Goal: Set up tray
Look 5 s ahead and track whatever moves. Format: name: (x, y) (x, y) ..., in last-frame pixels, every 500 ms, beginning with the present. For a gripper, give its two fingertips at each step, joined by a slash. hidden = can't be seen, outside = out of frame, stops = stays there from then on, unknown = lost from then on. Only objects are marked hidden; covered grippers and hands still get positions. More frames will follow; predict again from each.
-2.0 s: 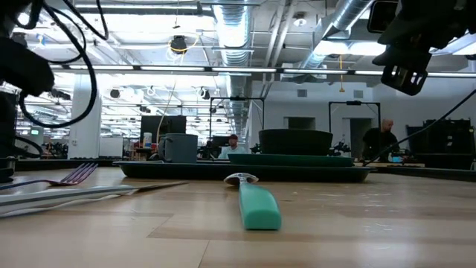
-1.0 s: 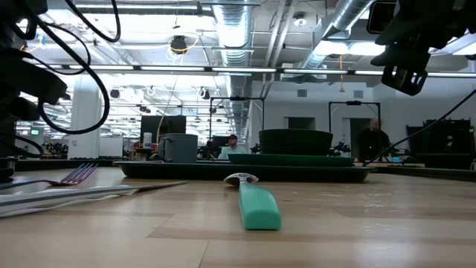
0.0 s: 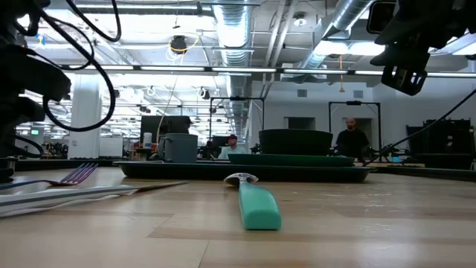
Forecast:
black cloth napkin: (3, 176) (3, 176) (3, 176) (9, 163) (43, 152) (105, 148) (141, 149) (173, 148) (186, 148) (188, 148) (188, 154)
iridescent purple fork: (48, 180) (48, 180) (48, 180) (48, 180) (49, 180) (65, 182) (73, 182) stops
robot's left gripper: outside outside outside outside (77, 128)/(77, 128) (143, 119)/(143, 119) (177, 117)/(177, 117) (196, 127)/(196, 127) (199, 140)/(199, 140) (201, 136)/(201, 137) (202, 135)/(203, 139)

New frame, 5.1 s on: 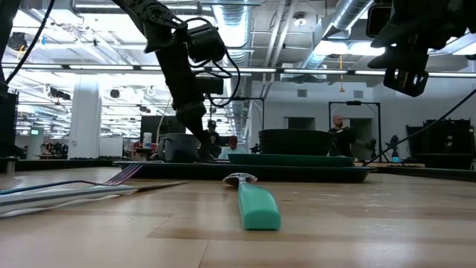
iridescent purple fork: (76, 182) (76, 182) (76, 182) (76, 182) (76, 182) (76, 182) (76, 182) (77, 181) (79, 181) (94, 170) (103, 142)
robot's left gripper: (202, 135)/(203, 139) (194, 132)/(195, 137) (152, 127)/(157, 120) (69, 114)/(74, 112) (70, 114)/(84, 110) (41, 137)/(59, 134) (12, 203)/(30, 206) (14, 209)/(26, 213) (19, 212)/(20, 212) (68, 179)/(68, 179) (109, 145)/(109, 145)
robot's right gripper: (373, 50)/(371, 66) (375, 52)/(372, 68) (374, 52)/(372, 68) (374, 52)/(373, 68) (375, 52)/(374, 68) (384, 47)/(382, 65) (388, 53)/(386, 70) (389, 53)/(387, 70) (390, 52)/(387, 69) (392, 52)/(389, 69) (402, 48)/(397, 66)

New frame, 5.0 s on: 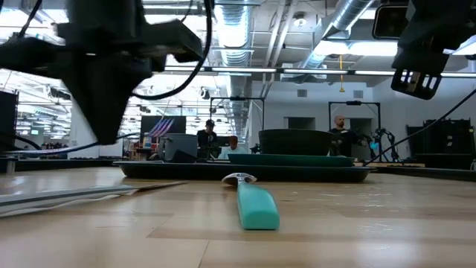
iridescent purple fork: (103, 142) (165, 107) (168, 125) (171, 143) (173, 155) hidden hidden hidden hidden hidden hidden
robot's left gripper: (109, 145)/(109, 145) (163, 109)/(163, 109) (179, 138)/(179, 138) (173, 150)/(173, 150) (172, 158)/(173, 157) (169, 158)/(176, 157) (215, 115)/(224, 111) (218, 59)/(230, 50) (220, 64)/(236, 55) (238, 138)/(250, 131) (251, 139)/(262, 133)
robot's right gripper: (402, 48)/(397, 66) (422, 49)/(415, 68) (421, 50)/(415, 68) (421, 50)/(414, 69) (420, 49)/(414, 68) (420, 49)/(414, 68) (420, 49)/(414, 68) (418, 50)/(412, 69) (395, 87)/(395, 104) (387, 72)/(386, 93) (400, 67)/(397, 88)

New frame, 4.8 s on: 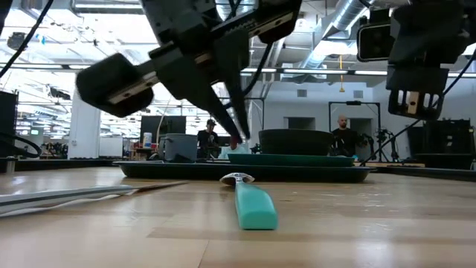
spoon with mint green handle: (252, 201) (252, 201) (286, 200) (320, 199) (333, 198) stops
robot's left gripper: (248, 138)/(250, 137) (227, 161)/(256, 149) (250, 179)/(286, 160) (264, 174)/(297, 154) (283, 152)/(320, 123) (289, 145)/(307, 112) (285, 120)/(279, 120) (268, 126)/(249, 131) (287, 119)/(267, 126) (311, 145)/(288, 152) (316, 149)/(288, 155)
robot's right gripper: (394, 68)/(392, 89) (404, 73)/(402, 92) (408, 72)/(405, 92) (409, 72)/(405, 91) (409, 70)/(405, 90) (419, 37)/(411, 61) (418, 22)/(411, 47) (426, 25)/(421, 50) (416, 30)/(412, 54) (420, 36)/(417, 60) (465, 73)/(458, 91)

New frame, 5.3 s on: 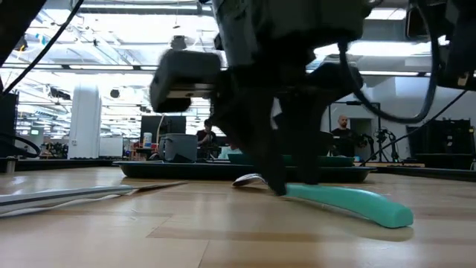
spoon with mint green handle: (333, 198) (317, 200) (297, 197) (246, 162) (210, 105) (223, 86) (235, 63) (240, 51) (241, 50) (242, 50) (244, 49)
robot's left gripper: (313, 183)/(285, 191) (303, 201)/(271, 209) (285, 212)/(277, 214) (239, 159)/(231, 160) (208, 108)/(203, 108) (222, 94)/(217, 94) (236, 64)/(232, 65) (245, 55)/(241, 56) (241, 56)/(238, 57) (237, 56)/(233, 57) (244, 55)/(240, 56)
robot's right gripper: (453, 58)/(449, 75) (452, 56)/(448, 73) (452, 55)/(448, 72) (452, 55)/(448, 72) (447, 57)/(443, 73) (375, 35)/(379, 53) (304, 37)/(307, 55) (272, 27)/(274, 46) (269, 37)/(270, 55) stops

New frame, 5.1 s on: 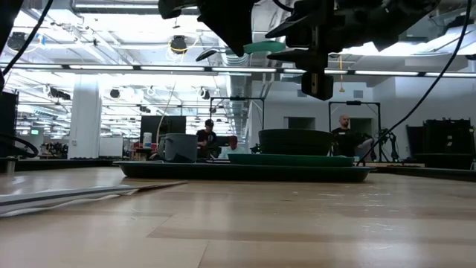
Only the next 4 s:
spoon with mint green handle: (245, 49) (245, 48) (246, 50) (247, 55) (248, 60) (235, 74) (203, 100) (179, 124) (190, 143)
robot's left gripper: (247, 53)/(244, 55) (249, 53)/(245, 54) (253, 50)/(242, 56) (231, 52)/(224, 59) (197, 40)/(199, 42) (164, 33)/(169, 30) (126, 47)/(130, 43) (117, 36)/(118, 27) (116, 36)/(116, 27)
robot's right gripper: (269, 40)/(270, 57) (269, 44)/(269, 50) (268, 44)/(268, 50) (264, 50)/(264, 55) (257, 58)/(258, 62) (227, 57)/(228, 61) (195, 92)/(197, 96) (167, 120)/(170, 123) (183, 144)/(186, 147)

